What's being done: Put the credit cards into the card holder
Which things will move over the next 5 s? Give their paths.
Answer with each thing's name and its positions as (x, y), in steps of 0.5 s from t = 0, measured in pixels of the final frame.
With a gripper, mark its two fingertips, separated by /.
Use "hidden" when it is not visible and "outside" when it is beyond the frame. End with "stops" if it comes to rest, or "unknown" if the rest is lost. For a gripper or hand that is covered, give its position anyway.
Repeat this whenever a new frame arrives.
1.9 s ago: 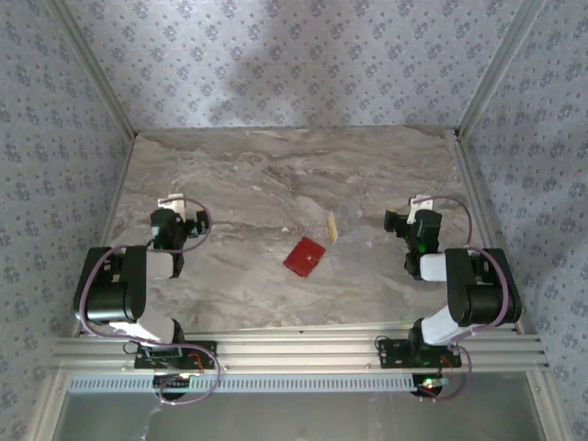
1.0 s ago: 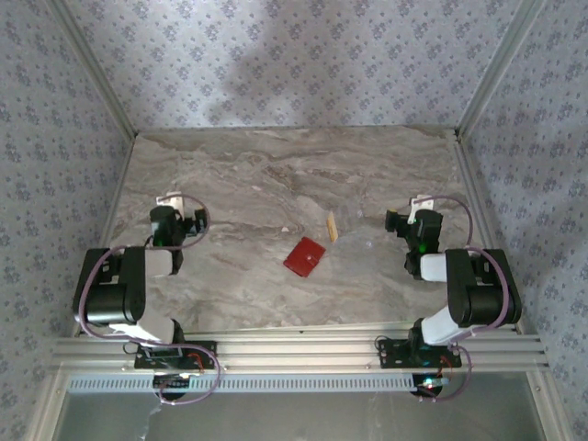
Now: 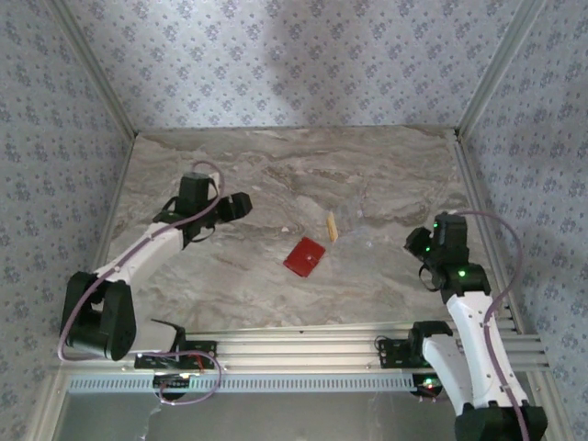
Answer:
gold credit cards: (332, 226) (332, 226) (331, 221) (329, 214) (326, 206) (323, 199) stops
clear plastic card stand: (348, 223) (348, 223) (347, 216) (345, 208) (341, 200) (339, 194) stops
robot's left gripper: (228, 209)/(248, 202) (261, 231)/(277, 229) (268, 238)/(283, 237) (271, 244)/(286, 243) (279, 256)/(290, 256) (286, 259)/(296, 259) (286, 261)/(294, 261) (275, 266)/(284, 265) (284, 242)/(285, 241) (285, 250)/(285, 250) (286, 251)/(286, 251)
robot's right gripper: (414, 236)/(417, 238) (369, 276)/(370, 277) (354, 270)/(355, 270) (361, 253)/(362, 253) (356, 233)/(359, 234) (324, 254)/(332, 255) (309, 252)/(317, 252) (301, 250)/(310, 249) (300, 252)/(310, 250) (292, 257)/(304, 253) (292, 260)/(303, 256)

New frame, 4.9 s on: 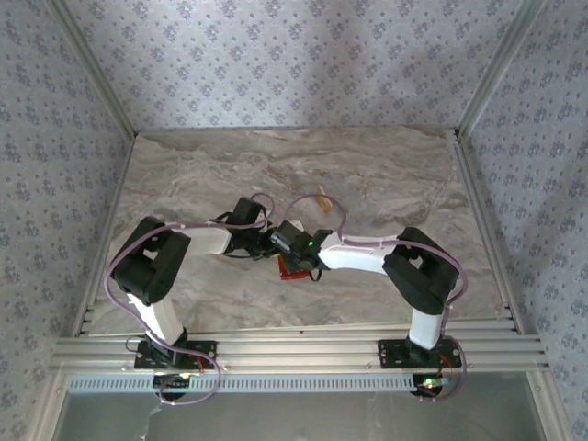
robot's right gripper: (291, 260)/(304, 256) (300, 254)/(301, 254) (322, 252)/(329, 251) (304, 247)/(314, 245) (297, 251)/(309, 250) (298, 254)/(308, 253) (304, 252)/(307, 252) (302, 251)/(305, 251) (290, 247)/(294, 247) (290, 248)/(295, 247) (297, 249)/(298, 249)

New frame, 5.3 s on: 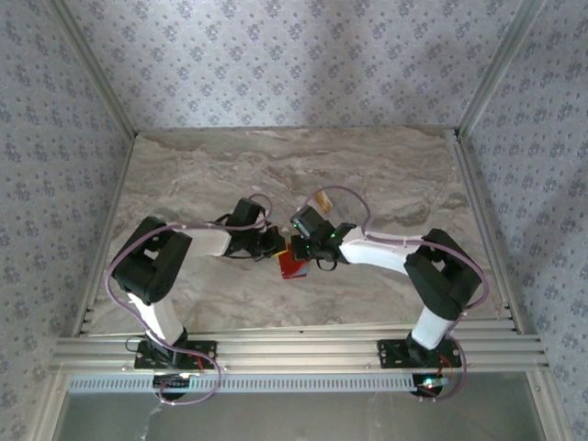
red card holder: (293, 260) (315, 264) (314, 266) (313, 267) (311, 266) (309, 265) (311, 266) (313, 266) (309, 264) stops
robot's left gripper: (286, 250)/(286, 250) (296, 256)/(302, 253) (297, 259)/(297, 259) (300, 257)/(301, 257) (286, 253)/(287, 252) (267, 248)/(269, 246) (288, 255)/(290, 255) (290, 256)/(291, 256) (284, 254)/(285, 253) stops
robot's right gripper: (298, 248)/(299, 248) (315, 246)/(315, 246) (308, 246)/(308, 246) (292, 251)/(298, 249) (283, 255)/(293, 253) (281, 259)/(295, 257) (295, 262)/(298, 262) (304, 253)/(309, 253) (317, 256)/(322, 256) (312, 251)/(322, 248) (314, 250)/(324, 247)

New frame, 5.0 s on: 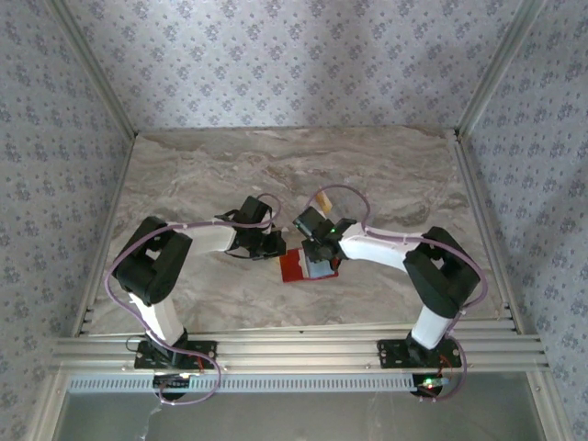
robot's right gripper: (314, 250)/(324, 247) (316, 252)/(324, 249) (317, 251)/(318, 250) (307, 247)/(308, 247) (292, 256)/(300, 255) (309, 252)/(319, 249) (318, 254)/(328, 252) (320, 257)/(330, 254) (322, 257)/(330, 255) (325, 256)/(326, 256) (315, 255)/(316, 254)

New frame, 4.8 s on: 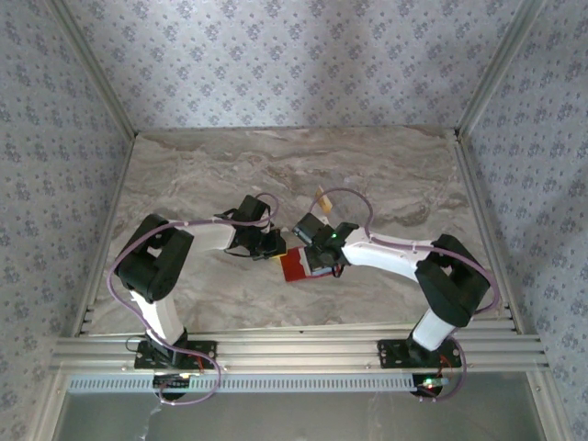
red card holder: (310, 261) (310, 261) (310, 261) (306, 260) (300, 258) stops
robot's left gripper: (284, 254)/(285, 253) (284, 254)/(286, 253) (283, 253)/(287, 251) (271, 250)/(274, 248) (269, 249)/(275, 246) (272, 250)/(278, 248) (272, 252)/(277, 251) (274, 252)/(278, 251) (278, 253)/(281, 253) stops
robot's right gripper: (323, 255)/(323, 255) (299, 256)/(299, 256) (288, 260)/(296, 259) (284, 263)/(293, 262) (277, 262)/(287, 262) (277, 260)/(286, 260) (282, 252)/(293, 252) (304, 253)/(308, 252) (311, 259)/(317, 259) (311, 226)/(325, 226) (317, 195)/(330, 194)

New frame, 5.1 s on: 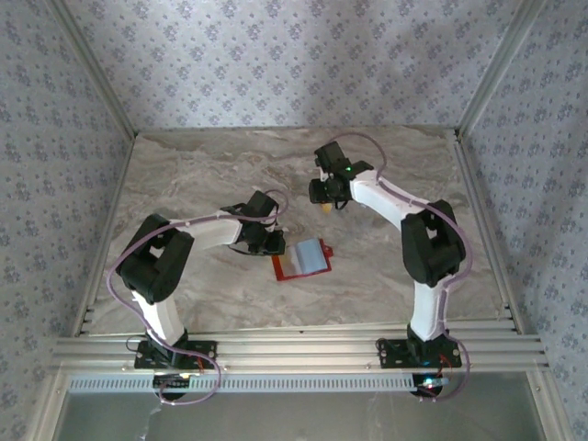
gold credit cards: (323, 199) (323, 199) (321, 201) (320, 201) (319, 201) (318, 202) (318, 202) (316, 203) stops
robot's right gripper: (316, 195)/(328, 194) (317, 197)/(329, 195) (311, 200)/(323, 198) (311, 200)/(322, 198) (311, 201)/(319, 200) (311, 200)/(317, 200) (310, 199)/(316, 199) (307, 199)/(314, 199) (307, 198)/(313, 199) stops

